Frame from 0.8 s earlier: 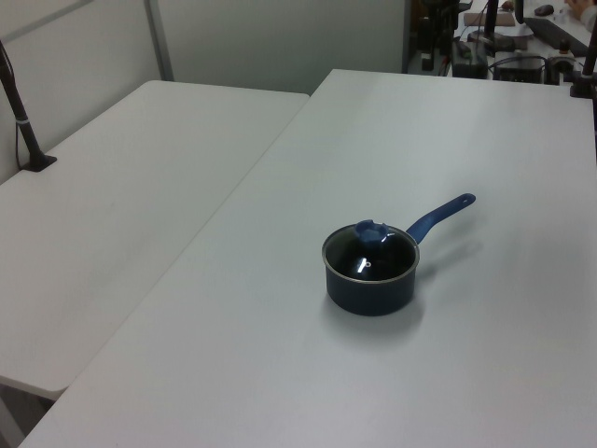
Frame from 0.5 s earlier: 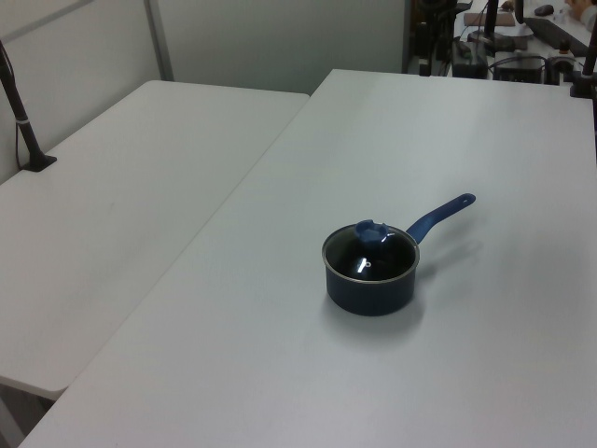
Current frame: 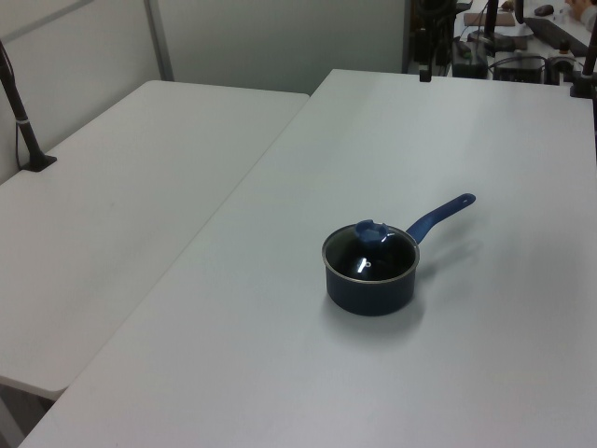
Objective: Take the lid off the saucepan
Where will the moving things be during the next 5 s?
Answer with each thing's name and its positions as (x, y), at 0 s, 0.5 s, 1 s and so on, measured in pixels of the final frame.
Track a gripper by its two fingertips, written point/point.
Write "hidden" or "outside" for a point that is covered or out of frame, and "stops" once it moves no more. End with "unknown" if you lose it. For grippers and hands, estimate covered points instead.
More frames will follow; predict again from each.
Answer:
gripper: (441, 66)/(426, 82) (437, 72)/(423, 88) (416, 95)/(407, 114) (379, 159)/(371, 185) (370, 198)/(366, 226) (363, 224)/(359, 252) (362, 229)/(358, 249) (372, 221)/(370, 242) (377, 218)/(375, 244) (381, 229)/(381, 255) (383, 235)/(383, 256)

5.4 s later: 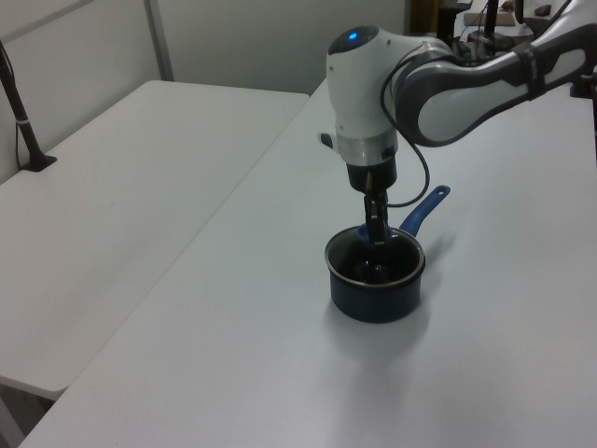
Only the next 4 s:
glass lid with blue knob: (374, 254) (373, 210) (381, 175) (388, 175) (387, 185) stops
gripper: (381, 230)/(381, 252) (381, 185)/(378, 204) (394, 148)/(389, 163) (397, 159)/(391, 174) (396, 168)/(390, 182) (397, 168)/(391, 183) (396, 158)/(386, 181) (409, 112)/(392, 132) (435, 76)/(416, 95)

